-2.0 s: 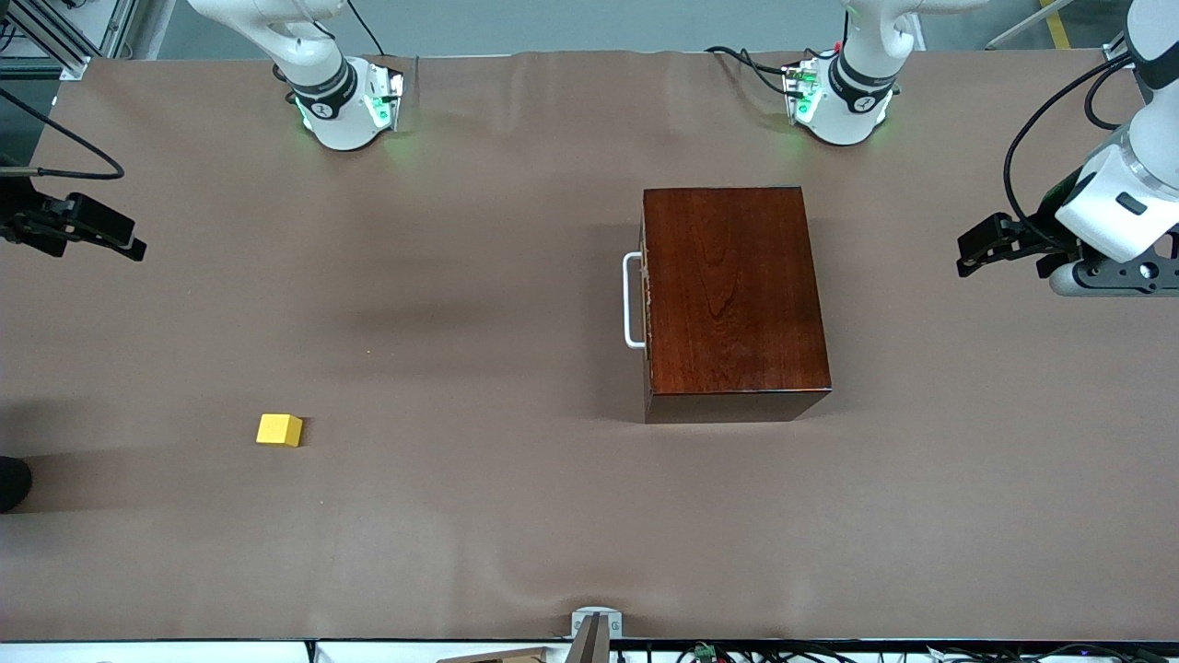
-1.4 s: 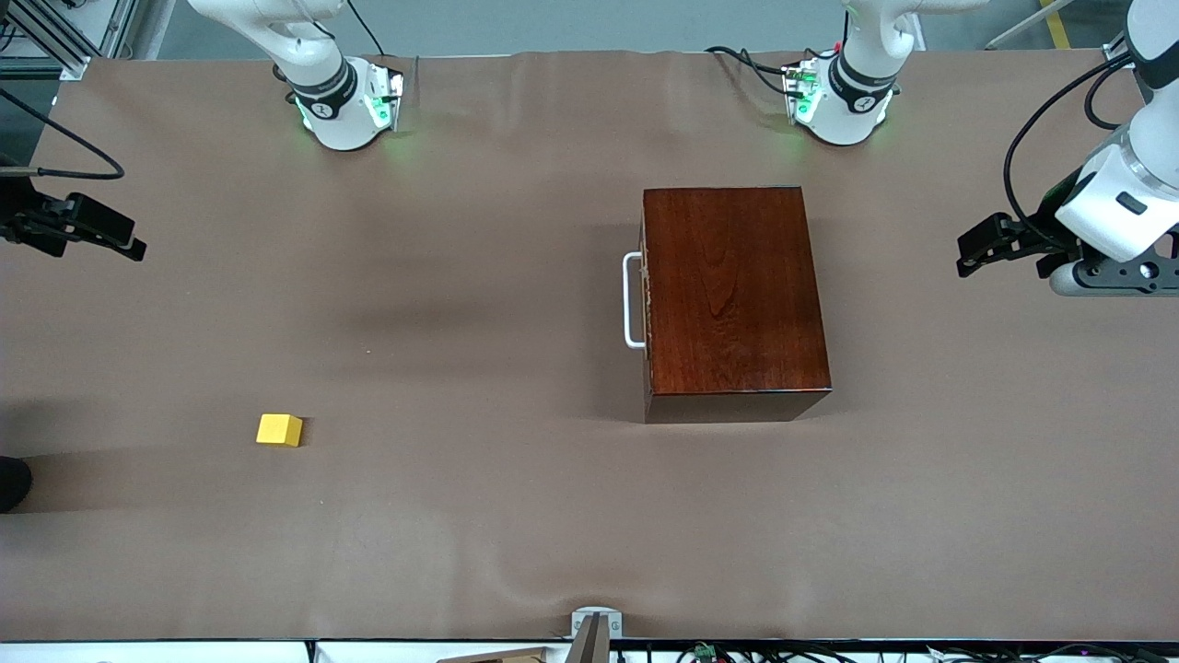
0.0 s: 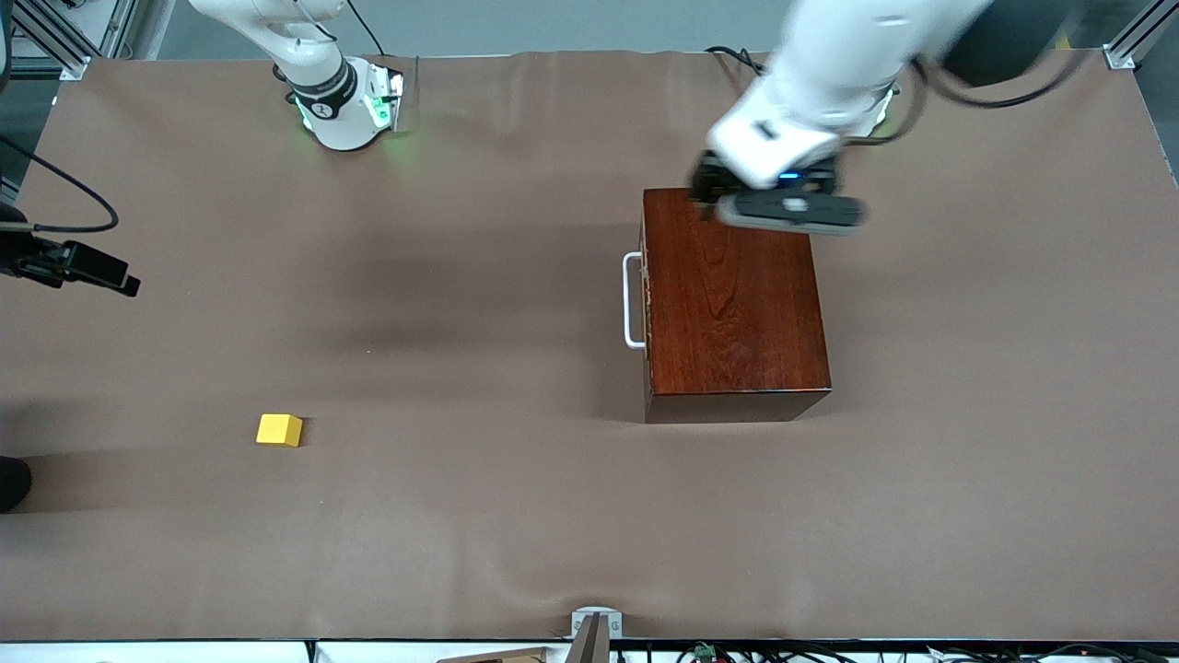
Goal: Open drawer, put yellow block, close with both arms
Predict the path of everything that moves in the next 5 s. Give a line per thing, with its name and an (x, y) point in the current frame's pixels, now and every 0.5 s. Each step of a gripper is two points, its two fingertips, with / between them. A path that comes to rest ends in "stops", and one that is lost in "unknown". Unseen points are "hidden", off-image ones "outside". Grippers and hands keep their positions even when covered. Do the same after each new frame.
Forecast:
wooden drawer with white handle: (718, 302) (718, 302) (718, 302) (718, 302) (718, 302) (718, 302) (717, 302) (704, 302) (683, 304) (667, 304) (657, 304)
robot's left gripper: (709, 217)/(781, 224) (578, 214)/(642, 216) (567, 241)/(624, 239) (564, 271)/(616, 269) (577, 288)/(627, 286) (584, 298)/(633, 294) (579, 304)/(628, 299) (563, 307)/(613, 302) (540, 305)/(590, 303) (523, 299)/(574, 298) (514, 300)/(566, 299)
robot's right gripper: (67, 281)/(135, 288) (91, 297)/(157, 305) (102, 311)/(166, 319) (119, 339)/(181, 347) (141, 371)/(200, 379) (165, 411)/(221, 418) (185, 425)/(239, 433) (219, 431)/(269, 437) (236, 423)/(284, 430) (247, 428)/(295, 433) (253, 429)/(300, 431)

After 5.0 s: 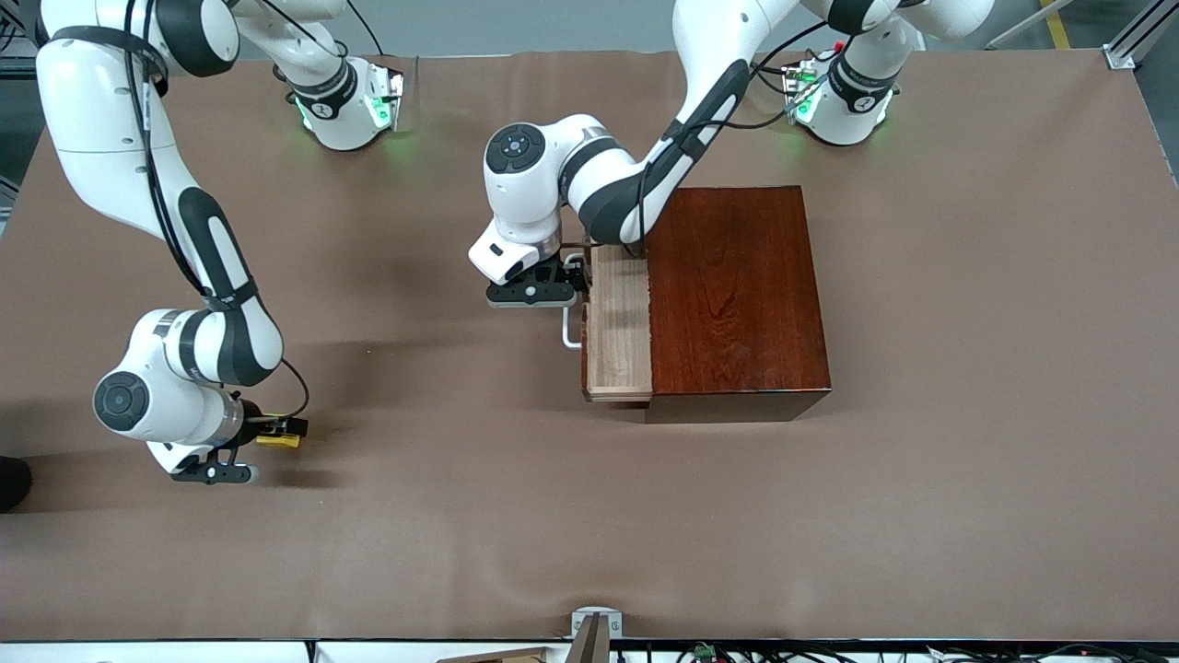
yellow block: (280, 431) (273, 438) (267, 446) (265, 447) (263, 446) (259, 448) (256, 450) (256, 451) (268, 462) (362, 448) (462, 393)
wooden drawer with white handle: (658, 304) (653, 304) (647, 304) stops
robot's left gripper: (515, 300)/(566, 299) (513, 300)/(564, 299) (503, 297)/(555, 298) (500, 296)/(552, 298) (486, 293)/(538, 296) (503, 305)/(558, 303) (566, 273)/(633, 265) (720, 266)/(790, 245) (865, 248)/(938, 231) (925, 255)/(995, 247) (937, 255)/(1008, 254)
robot's right gripper: (253, 429)/(300, 431) (264, 434)/(291, 434) (254, 447)/(283, 445) (252, 452)/(282, 445) (250, 450)/(279, 441) (245, 452)/(274, 439) (237, 459)/(265, 442) (238, 459)/(265, 441) (250, 471)/(275, 447) (349, 467)/(363, 435) (460, 410)/(459, 375)

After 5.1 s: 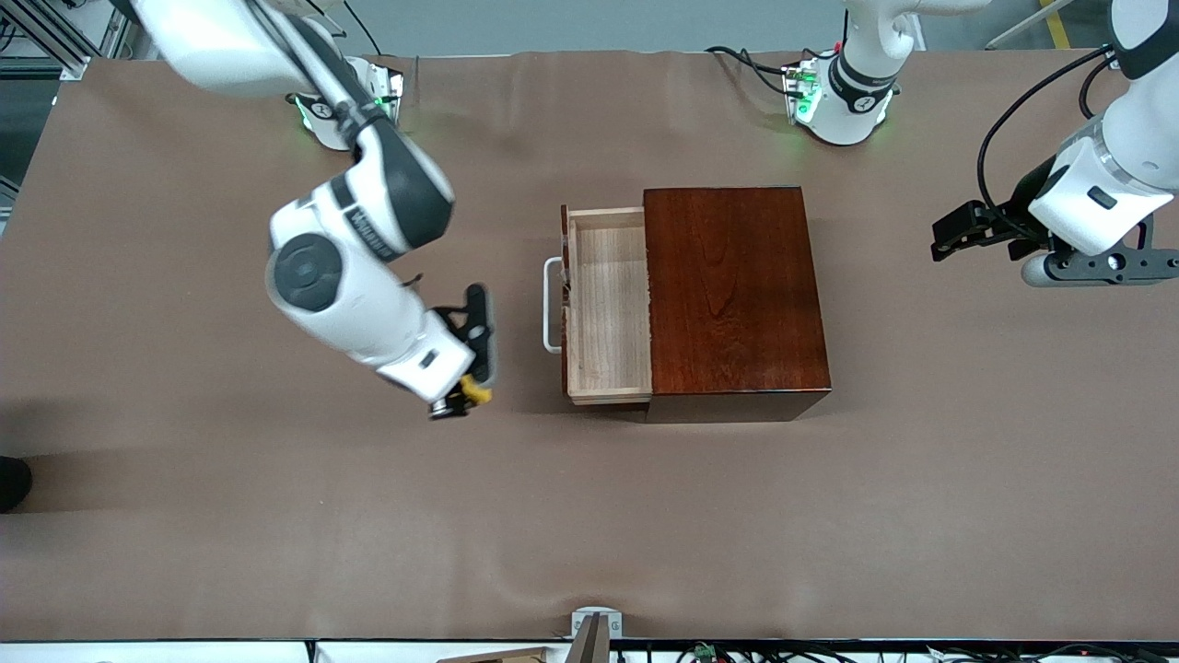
yellow block: (473, 387) (517, 358) (560, 329) (588, 313) (599, 316) stops
robot's left gripper: (937, 255)/(1008, 254) (935, 256)/(1007, 255) (943, 258)/(1016, 257) (946, 259)/(1019, 258) (946, 261)/(1020, 259) (946, 261)/(1020, 259) (946, 261)/(1020, 259) (946, 261)/(1020, 259) (944, 260)/(1018, 259) (932, 258)/(1007, 257) (857, 231)/(934, 241)
robot's right gripper: (470, 403)/(469, 369) (540, 358)/(533, 326) (584, 336)/(576, 306) (597, 332)/(590, 302) (608, 328)/(602, 300) (611, 333)/(606, 305) (614, 344)/(606, 296) (611, 334)/(603, 285) (579, 336)/(581, 283) (443, 372)/(468, 314) (281, 381)/(330, 325)

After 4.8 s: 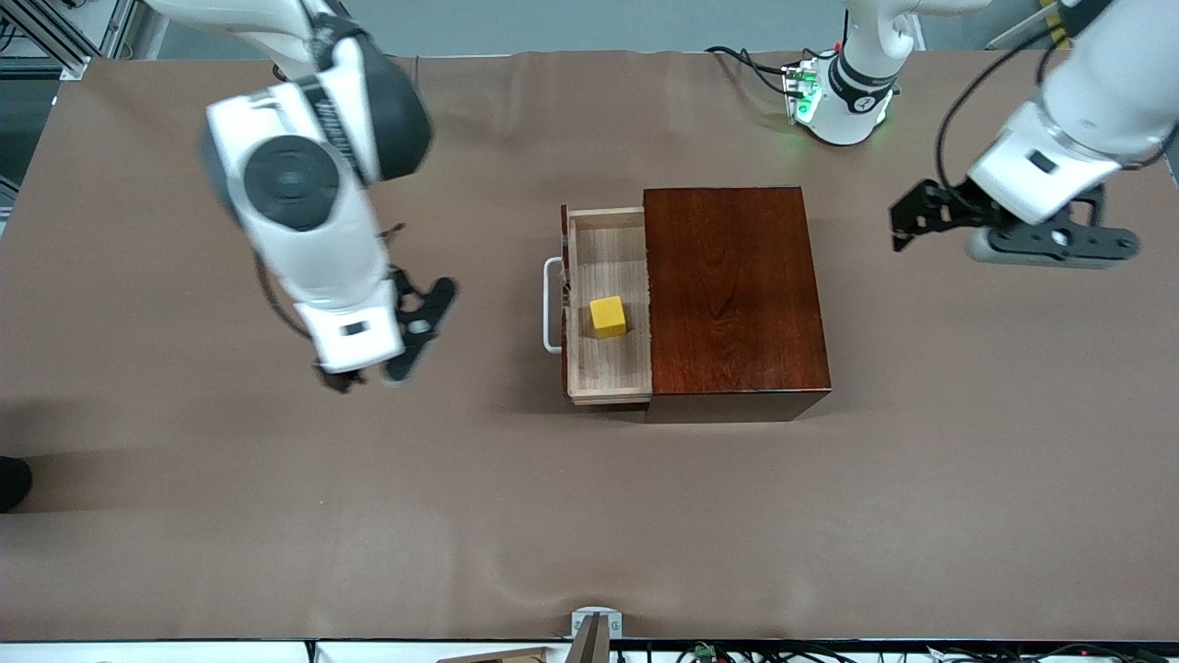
yellow block: (608, 317) (608, 317) (608, 317) (608, 317) (608, 317) (608, 317) (623, 317) (639, 317) hidden hidden hidden
wooden drawer with white handle: (639, 304) (639, 304) (639, 304) (639, 304) (639, 304) (639, 304) (655, 304) (670, 304) (700, 303) (716, 302) (718, 302)
robot's left gripper: (895, 245)/(971, 251) (793, 206)/(867, 226) (585, 187)/(627, 242) (516, 238)/(532, 292) (534, 275)/(538, 325) (548, 291)/(550, 340) (553, 293)/(553, 341) (582, 288)/(582, 338) (615, 286)/(613, 335) (639, 283)/(638, 332) (621, 286)/(624, 333)
robot's right gripper: (357, 378)/(394, 320) (196, 373)/(259, 323) (108, 319)/(186, 290) (70, 290)/(143, 272) (71, 277)/(140, 269) (86, 263)/(152, 268) (61, 255)/(132, 262) stops

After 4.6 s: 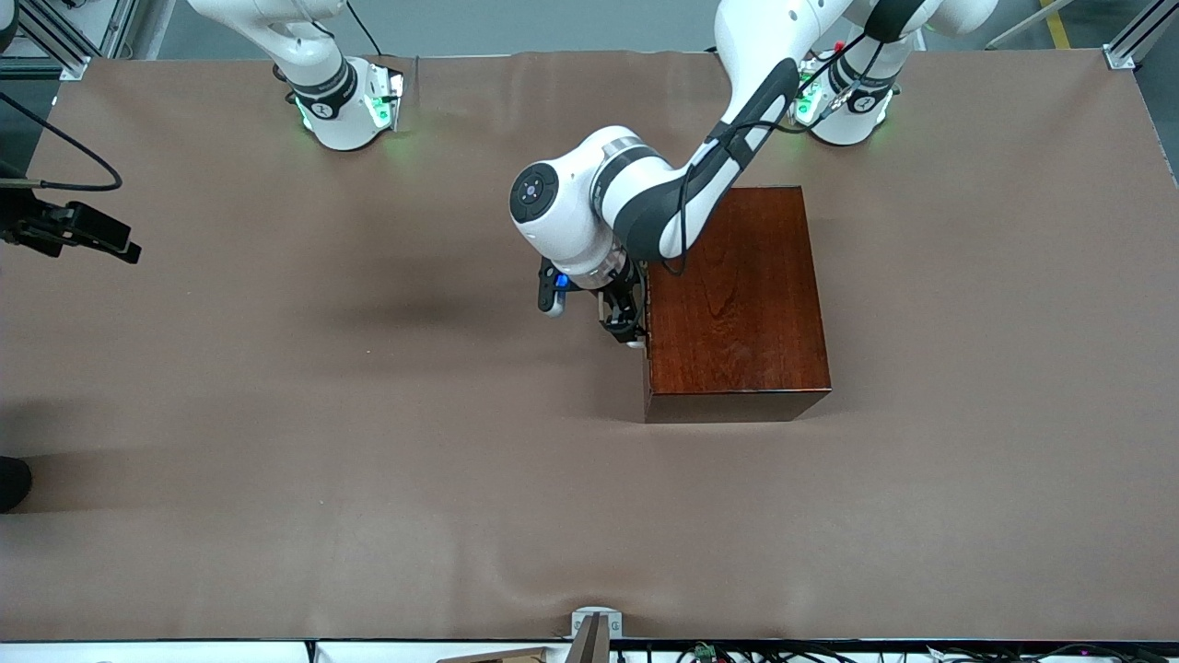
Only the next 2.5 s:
robot's left gripper: (639, 283)/(639, 332) (605, 283)/(612, 329) (596, 264)/(644, 298) (768, 275)/(845, 281) (926, 274)/(1004, 271) (955, 257)/(1033, 259)

